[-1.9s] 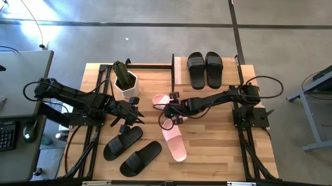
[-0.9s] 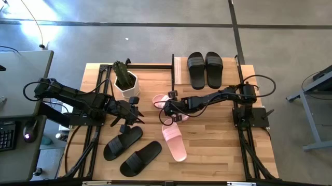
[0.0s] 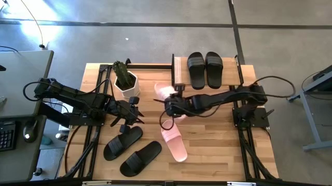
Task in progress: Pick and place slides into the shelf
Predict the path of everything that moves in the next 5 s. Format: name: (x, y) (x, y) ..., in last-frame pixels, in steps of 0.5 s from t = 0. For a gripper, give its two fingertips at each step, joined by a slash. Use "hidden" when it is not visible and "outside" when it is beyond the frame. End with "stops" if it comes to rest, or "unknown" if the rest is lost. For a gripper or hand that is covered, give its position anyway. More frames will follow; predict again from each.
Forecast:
pink slide with white stripes: (170, 102) (188, 107) (205, 132) (216, 116) (219, 107) (218, 103) (219, 101) stops
robot's right gripper: (170, 95)/(170, 95) (190, 100)/(190, 100) (209, 126)/(209, 126) (220, 111)/(220, 111) (224, 101)/(224, 101) (222, 96)/(222, 96) (223, 96)/(223, 96) (222, 97)/(224, 95) (216, 95)/(218, 93) (207, 119)/(207, 119) (208, 126)/(208, 126)

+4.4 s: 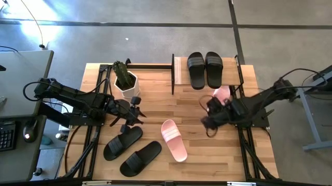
pink slide with white stripes: (219, 100) (219, 100) (219, 100) (219, 100) (219, 100) (222, 98) (223, 94) (223, 90) (223, 87) stops
robot's right gripper: (208, 113)/(208, 112) (208, 126)/(208, 126) (206, 123)/(206, 123) (205, 121)/(205, 121) (212, 119)/(212, 119) (215, 114)/(215, 114) (217, 110)/(217, 110) (221, 106)/(221, 106) (222, 103)/(222, 103) (225, 102)/(225, 102) (224, 105)/(224, 105)

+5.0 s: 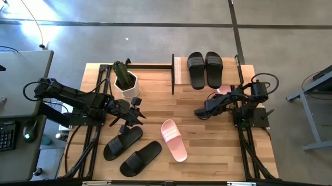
pink slide with white stripes: (174, 140) (174, 140) (174, 140) (174, 140) (174, 140) (174, 140) (174, 140) (173, 138) (173, 135) (179, 128) (189, 122)
robot's left gripper: (146, 119)/(144, 124) (145, 122)/(143, 126) (145, 122)/(143, 127) (146, 122)/(143, 127) (144, 132)/(141, 137) (135, 143)/(133, 146) (133, 141)/(131, 144) (133, 139)/(131, 142) stops
robot's right gripper: (224, 105)/(224, 105) (213, 107)/(213, 107) (186, 112)/(186, 112) (174, 130)/(174, 130) (171, 131)/(170, 128) (171, 136)/(170, 132) (173, 142)/(172, 138) (172, 135)/(172, 131) (172, 130)/(172, 129) (179, 119)/(179, 119) (193, 111)/(193, 111)

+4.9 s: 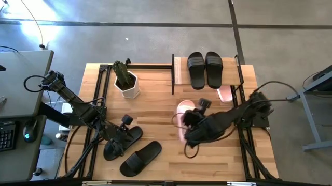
pink slide with white stripes: (187, 122) (202, 125) (208, 116) (208, 106) (208, 100) stops
robot's left gripper: (133, 139)/(132, 141) (135, 136)/(134, 138) (136, 133)/(135, 136) (139, 127)/(139, 129) stops
robot's right gripper: (190, 111)/(190, 111) (212, 118)/(212, 118) (214, 104)/(214, 104) (210, 97)/(210, 97) (209, 90)/(209, 90) (210, 91)/(210, 91) (209, 93)/(210, 91) (211, 95)/(212, 93) (213, 99)/(215, 98) (209, 123)/(211, 122) (202, 125)/(202, 125)

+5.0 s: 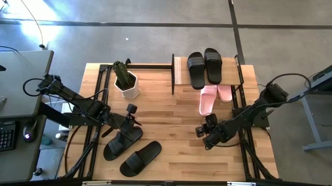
pink slide with white stripes: (209, 99) (209, 98) (209, 92) (209, 87) stops
robot's left gripper: (142, 126)/(141, 128) (142, 126)/(141, 128) (142, 126)/(140, 128) (141, 126)/(140, 128) (141, 128)/(140, 130) (132, 151)/(129, 153) (124, 154)/(122, 156) (128, 164)/(126, 166) (128, 167)/(126, 169) (129, 166)/(128, 167) (132, 164)/(130, 166)
robot's right gripper: (202, 125)/(202, 125) (204, 117)/(204, 117) (207, 110)/(207, 110) (209, 105)/(209, 105) (210, 104)/(210, 104) (204, 107)/(204, 107) (195, 107)/(195, 107) (195, 111)/(195, 111) stops

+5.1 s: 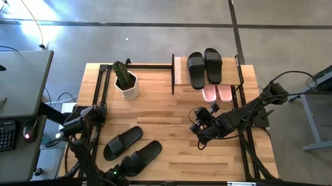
black slide: (141, 158) (146, 154) (148, 153) (148, 153) (148, 153) (150, 151) (150, 153) (152, 143) (154, 131) (150, 141) (149, 145)
robot's left gripper: (134, 163)/(131, 166) (138, 158)/(136, 161) (139, 158)/(138, 158) (138, 158)/(137, 160) (142, 155)/(138, 159) (145, 151)/(144, 153) (148, 153)/(148, 153) (154, 145)/(154, 145) (143, 125)/(143, 125) (136, 127)/(136, 127) (132, 133)/(132, 133)
robot's right gripper: (194, 112)/(194, 112) (194, 112)/(194, 112) (194, 112)/(194, 112) (194, 112)/(194, 112) (194, 113)/(194, 113) (194, 113)/(194, 113) (194, 113)/(194, 113) (192, 118)/(192, 118) (201, 127)/(201, 127) (196, 139)/(196, 136) (190, 146)/(191, 138)

